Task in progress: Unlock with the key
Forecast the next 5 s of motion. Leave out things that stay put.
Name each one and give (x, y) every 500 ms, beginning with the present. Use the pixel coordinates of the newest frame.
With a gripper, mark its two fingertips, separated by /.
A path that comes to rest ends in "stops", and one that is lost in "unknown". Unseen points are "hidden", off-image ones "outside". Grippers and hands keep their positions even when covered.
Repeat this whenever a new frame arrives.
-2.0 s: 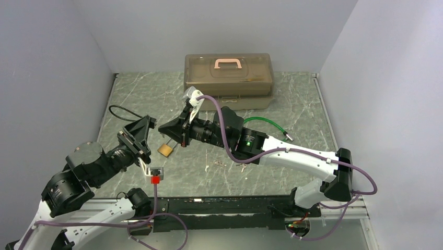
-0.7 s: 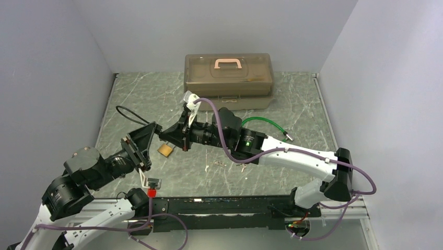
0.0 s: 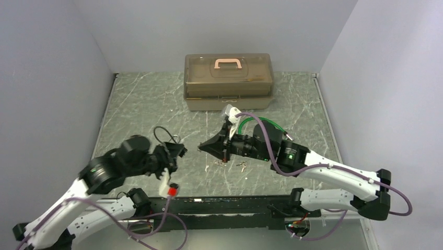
black cable padlock: (170, 142) (182, 170) stops
small silver key: (199, 147) (220, 152) (222, 150) (204, 160) (197, 164) (197, 162) (197, 160) (197, 159) (198, 158) (199, 153) (199, 144)
robot's left gripper: (183, 148)/(180, 153) (193, 173)/(190, 179) (201, 156)/(195, 177) (198, 141)/(193, 164) (197, 151)/(195, 159) (198, 149)/(194, 162) (197, 152)/(196, 156) (196, 153)/(196, 153) (197, 152)/(197, 152) (197, 148)/(197, 148) (197, 141)/(197, 141)
robot's right gripper: (199, 146)/(199, 145) (222, 148)/(223, 148) (223, 146)/(223, 146) (200, 156)/(200, 156) (197, 162)/(197, 162) (197, 158)/(197, 158) (196, 157)/(196, 157) (196, 155)/(196, 155) (197, 158)/(197, 152) (206, 151)/(210, 136) (195, 143)/(198, 128)

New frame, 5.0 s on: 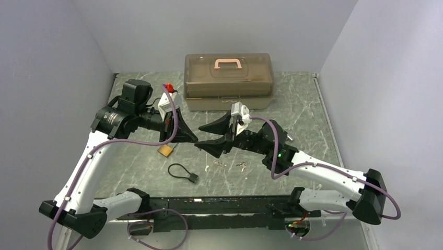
small silver key: (199, 144) (199, 143) (199, 142) (198, 141) (197, 141) (196, 140) (196, 140) (199, 138) (201, 144) (221, 148) (228, 145)
robot's left gripper: (197, 141)/(197, 141) (197, 139)/(197, 139) (197, 139)/(197, 139) (196, 136)/(196, 136) (195, 138)/(195, 138) (195, 137)/(195, 137) (195, 137)/(195, 137) (195, 137)/(195, 138) (193, 123)/(192, 146) (185, 152)/(179, 172) (192, 166)/(183, 183)
robot's right gripper: (195, 143)/(198, 128) (194, 140)/(197, 131) (196, 140)/(198, 131) (195, 140)/(197, 133) (194, 142)/(196, 131) (193, 138)/(194, 133) (193, 138)/(193, 137) (199, 137)/(199, 136) (203, 144)/(203, 143) (223, 148)/(223, 147) (229, 143)/(229, 143)

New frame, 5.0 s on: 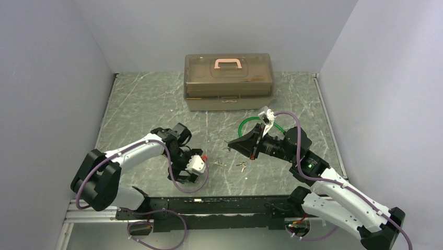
black cable padlock: (183, 173) (183, 173) (183, 173) (184, 173) (172, 119) (149, 123) (143, 124) (142, 125) (140, 120) stops
small silver key: (228, 145) (229, 144) (229, 143) (230, 142) (220, 129) (195, 138) (183, 140) (175, 140) (170, 139) (169, 138) (167, 136)
robot's left gripper: (192, 166)/(184, 183) (192, 166)/(186, 181) (194, 169)/(189, 182) (193, 177)/(192, 179) (182, 119)/(182, 125) (156, 125)/(157, 132) (154, 121)/(155, 127) (155, 128)/(156, 134) (152, 122)/(153, 127) stops
robot's right gripper: (229, 143)/(229, 142) (230, 140)/(230, 140) (230, 139)/(230, 139) (230, 138)/(231, 138) (220, 124)/(220, 124) (193, 137)/(193, 136) (178, 137)/(179, 136) (176, 140)/(176, 139) (173, 139)/(174, 138) (167, 135)/(168, 134) (168, 133)/(168, 132)

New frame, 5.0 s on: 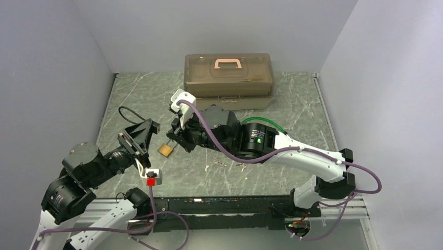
small silver key: (167, 136) (166, 136) (165, 136) (163, 135) (162, 134) stops
robot's right gripper: (168, 133)/(168, 132) (166, 134)/(167, 134) (165, 133)/(166, 132) (163, 133)/(164, 132) (164, 131)/(164, 130) (163, 131)/(164, 130) (163, 130)/(164, 129) (162, 130)/(162, 129) (159, 133)/(159, 132) (162, 136)/(162, 135) (162, 136)/(162, 135)

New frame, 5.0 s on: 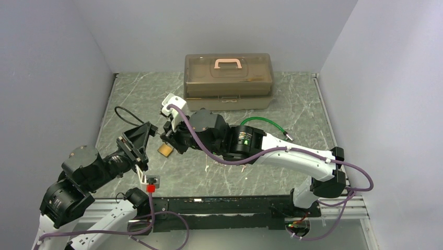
robot's right gripper: (162, 136)/(162, 135) (161, 138)/(161, 137) (162, 139)/(162, 138) (162, 138)/(162, 137) (161, 139)/(161, 138) (159, 138)/(160, 137) (159, 139)/(160, 138) (157, 137)/(158, 136) (156, 137)/(157, 137) (154, 134)/(161, 124) (171, 132)/(181, 119)

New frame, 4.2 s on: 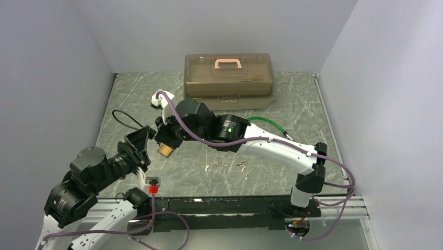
black cable padlock: (134, 124) (139, 125) (144, 127) (148, 128) (148, 128) (151, 129) (156, 132) (158, 134) (160, 137) stops
robot's left gripper: (150, 129)/(149, 133) (154, 131)/(154, 136) (161, 127)/(163, 134) (162, 127)/(164, 134) (163, 125)/(164, 132) (166, 121)/(172, 148) (172, 123)/(176, 149) (183, 137)/(179, 160) (184, 144)/(183, 148) (182, 142)/(182, 146) (178, 136)/(179, 140)
robot's right gripper: (156, 137)/(157, 136) (158, 128)/(166, 116) (170, 133)/(182, 118) (161, 132)/(172, 119) (164, 124)/(165, 123) (172, 126)/(173, 125) (181, 134)/(181, 133) (183, 136)/(183, 134) (181, 137)/(181, 135) (181, 132)/(185, 119) (197, 129)/(199, 119)

